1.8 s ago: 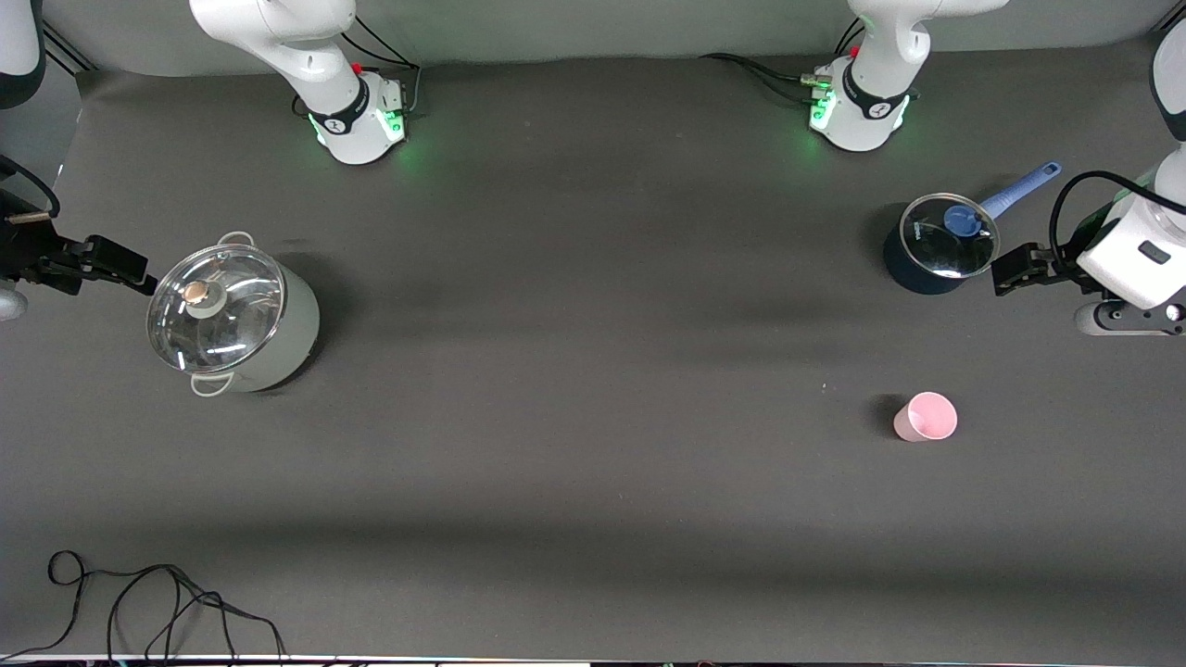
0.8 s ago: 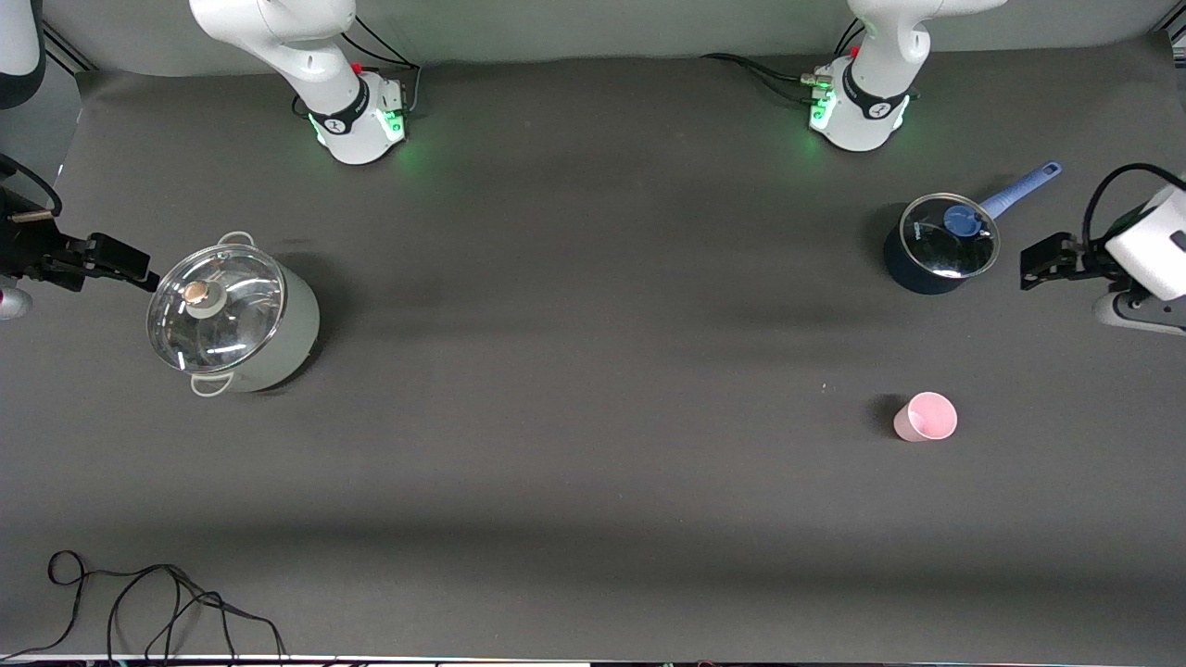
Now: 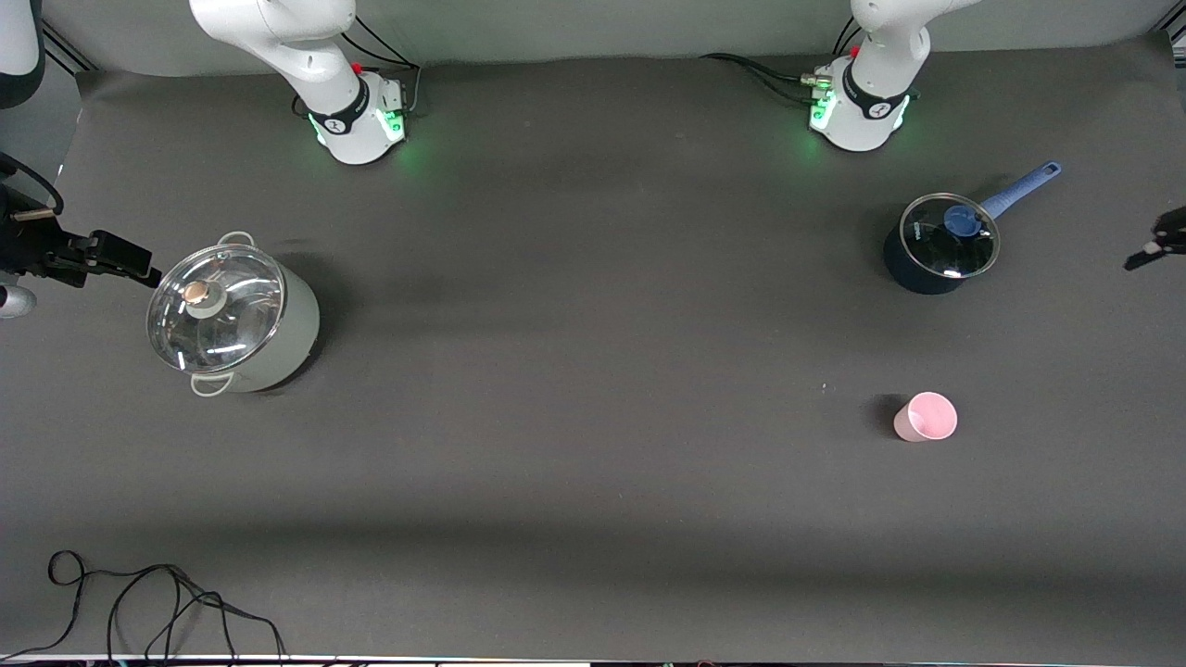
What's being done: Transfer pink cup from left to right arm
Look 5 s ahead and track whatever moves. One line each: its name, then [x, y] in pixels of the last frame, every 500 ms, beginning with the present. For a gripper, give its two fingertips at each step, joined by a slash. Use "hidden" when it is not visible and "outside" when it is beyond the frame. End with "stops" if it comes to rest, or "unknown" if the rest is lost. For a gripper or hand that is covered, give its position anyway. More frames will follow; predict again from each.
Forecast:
pink cup: [927, 417] [927, 417] [927, 417] [927, 417] [927, 417] [927, 417] [926, 417] [922, 422] [906, 435] [849, 477] [778, 540]
robot's left gripper: [1128, 269]/outside [1147, 318]/[1184, 380] [1053, 363]/[1076, 417] [996, 374]/[1015, 427] [954, 384]/[972, 434] [935, 396]/[951, 445] [912, 399]/[926, 448] [899, 406]/[913, 454] [885, 416]/[894, 452] [823, 469]/[836, 508] [746, 528]/[767, 572]

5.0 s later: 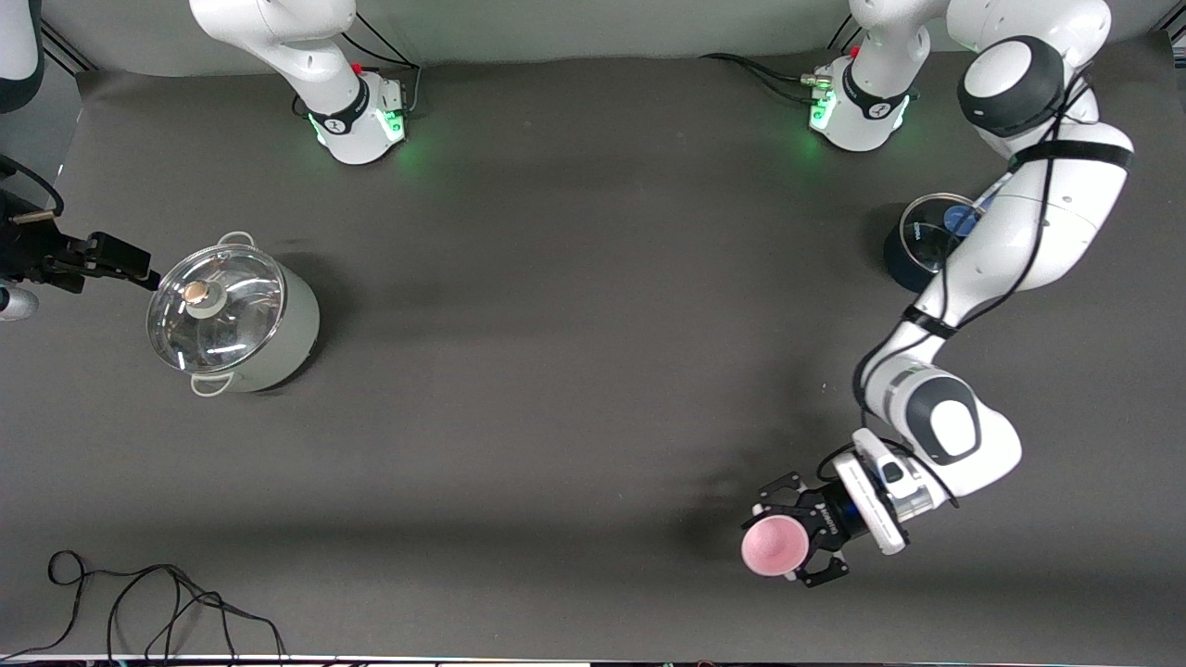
pink cup: [775, 545] [680, 528] [580, 479] [503, 411] [474, 379] stops
robot's left gripper: [741, 532]/[763, 576] [650, 532]/[679, 576] [539, 479]/[573, 520] [468, 404]/[501, 442] [442, 377]/[473, 416] [442, 378]/[474, 417] [445, 382]/[477, 420] stops
robot's right gripper: [85, 286]/[155, 283] [79, 294]/[150, 292] [79, 296]/[150, 294] [80, 299]/[150, 294] [134, 332]/[202, 317] [230, 378]/[301, 366] [338, 394]/[407, 390] [381, 432]/[448, 429] [401, 422]/[464, 420] [419, 394]/[482, 390] [421, 394]/[472, 391]

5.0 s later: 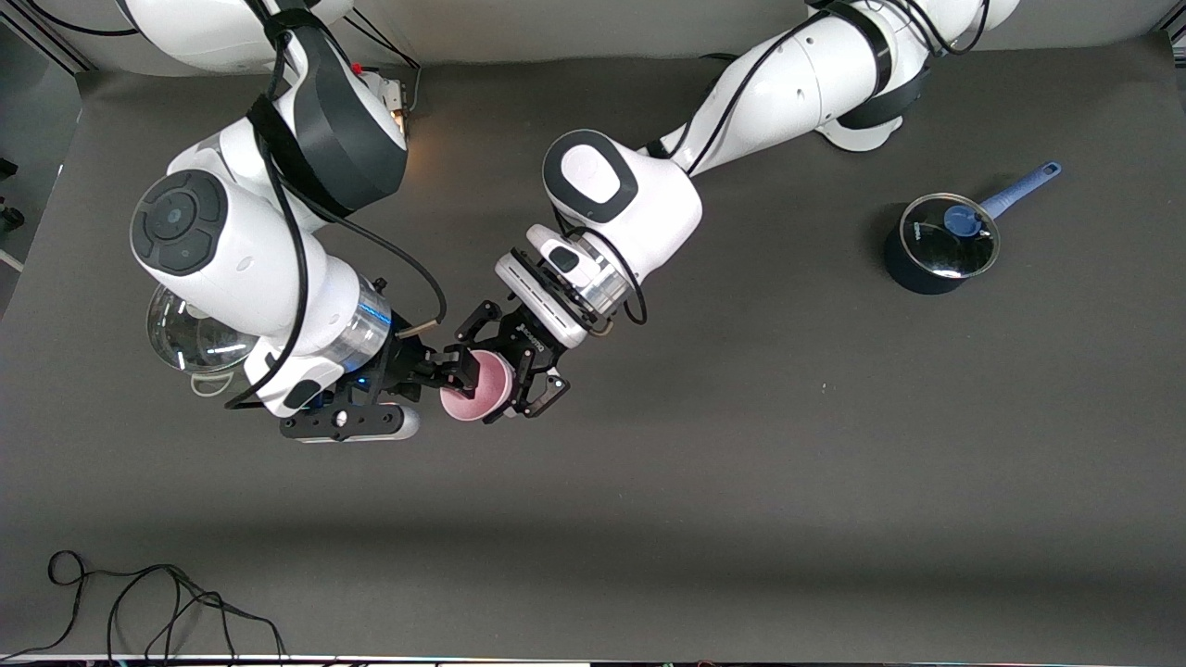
pink cup: [476, 384] [476, 384] [474, 384] [477, 390] [446, 421] [364, 474] [225, 504] [198, 485] [225, 492] [251, 485] [264, 485]
robot's left gripper: [447, 386]/[480, 424] [446, 385]/[479, 423] [445, 384]/[478, 422] [445, 384]/[478, 422] [451, 385]/[497, 438] [474, 412]/[523, 465] [566, 476]/[607, 541] [758, 489]/[782, 565] [925, 400]/[932, 471] [1035, 342]/[1066, 413] [1097, 329]/[1165, 375]
robot's right gripper: [420, 394]/[471, 392] [437, 397]/[452, 396] [445, 395]/[447, 395] [445, 396]/[447, 395] [435, 408]/[437, 408] [332, 479]/[334, 479] [177, 502]/[179, 503] [157, 483]/[159, 484] [192, 494]/[194, 494] [224, 487]/[225, 487] [240, 486]/[242, 486]

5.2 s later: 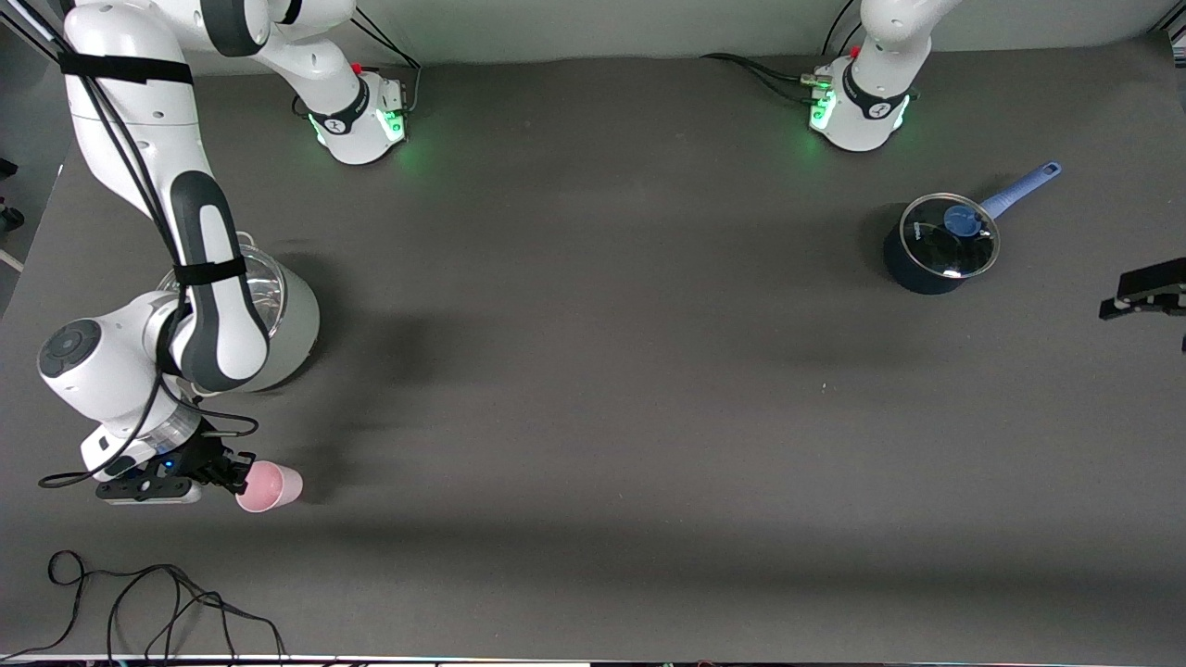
robot's left gripper: [1103, 312]/[1180, 343] [1012, 279]/[1089, 281] [1006, 273]/[1084, 274] [992, 276]/[1073, 273] [1014, 274]/[1098, 270] [1009, 279]/[1091, 277] [1025, 277]/[1108, 282] [1014, 281]/[1095, 288] [996, 299]/[1070, 306] stops
robot's right gripper: [239, 489]/[240, 489] [245, 490]/[246, 490] [240, 492]/[250, 492] [221, 489]/[266, 489] [186, 454]/[239, 449] [129, 391]/[188, 381] [102, 325]/[165, 313] [104, 313]/[168, 300] [95, 334]/[162, 323] [112, 324]/[176, 319] [101, 320]/[165, 315]

